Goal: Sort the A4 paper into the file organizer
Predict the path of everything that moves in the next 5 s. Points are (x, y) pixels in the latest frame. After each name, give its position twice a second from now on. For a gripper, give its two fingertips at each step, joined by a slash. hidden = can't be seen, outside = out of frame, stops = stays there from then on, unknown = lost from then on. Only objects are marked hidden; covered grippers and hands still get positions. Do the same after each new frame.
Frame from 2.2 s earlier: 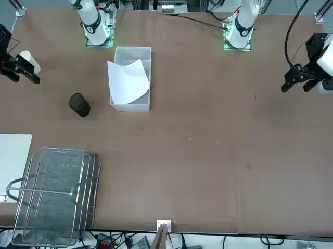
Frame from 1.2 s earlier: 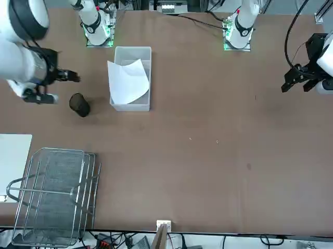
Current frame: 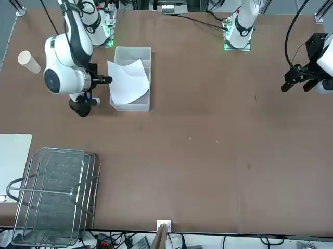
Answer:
white A4 paper sheet: (127, 81) (127, 81) (127, 81) (127, 81) (118, 84) (106, 88) (90, 94) (61, 115) (36, 145) (32, 148) (31, 154)
left gripper: (112, 78)/(112, 82) (115, 75)/(115, 78) (116, 73)/(116, 77) (115, 73)/(115, 76) (106, 75)/(106, 78) (93, 78)/(93, 80) (76, 82)/(76, 84) (48, 96)/(47, 98) (30, 119)/(29, 121) (22, 136)/(20, 139) (23, 148)/(21, 150)

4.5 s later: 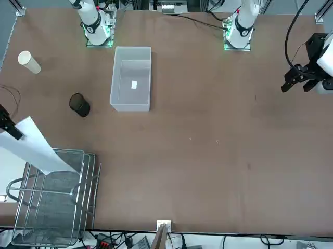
white A4 paper sheet: (32, 148) (31, 154) (30, 158) (31, 161) (42, 174) (43, 178) (40, 177) (36, 177) (35, 180) (38, 183) (38, 183)
left gripper: (22, 136)/(20, 139) (23, 148)/(21, 150) (23, 152)/(20, 154) (25, 152)/(23, 154) (44, 151)/(42, 153) (50, 146)/(48, 148) (47, 144)/(45, 146) (41, 145)/(38, 146) (40, 149)/(38, 150) (45, 152)/(43, 154) (45, 153)/(42, 154)

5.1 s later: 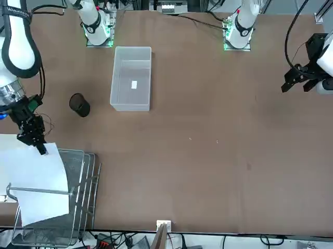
white A4 paper sheet: (38, 183) (46, 184) (48, 186) (49, 190) (49, 194) (50, 196) (51, 196) (52, 192) stops
left gripper: (45, 153)/(42, 155) (49, 157)/(46, 159) (52, 159)/(49, 161) (55, 161)/(52, 162) (56, 165)/(54, 167) (59, 169)/(59, 163) (60, 165)/(63, 156) (61, 152)/(63, 149) (56, 136)/(57, 135) (50, 118)/(50, 120) (43, 100)/(42, 104)

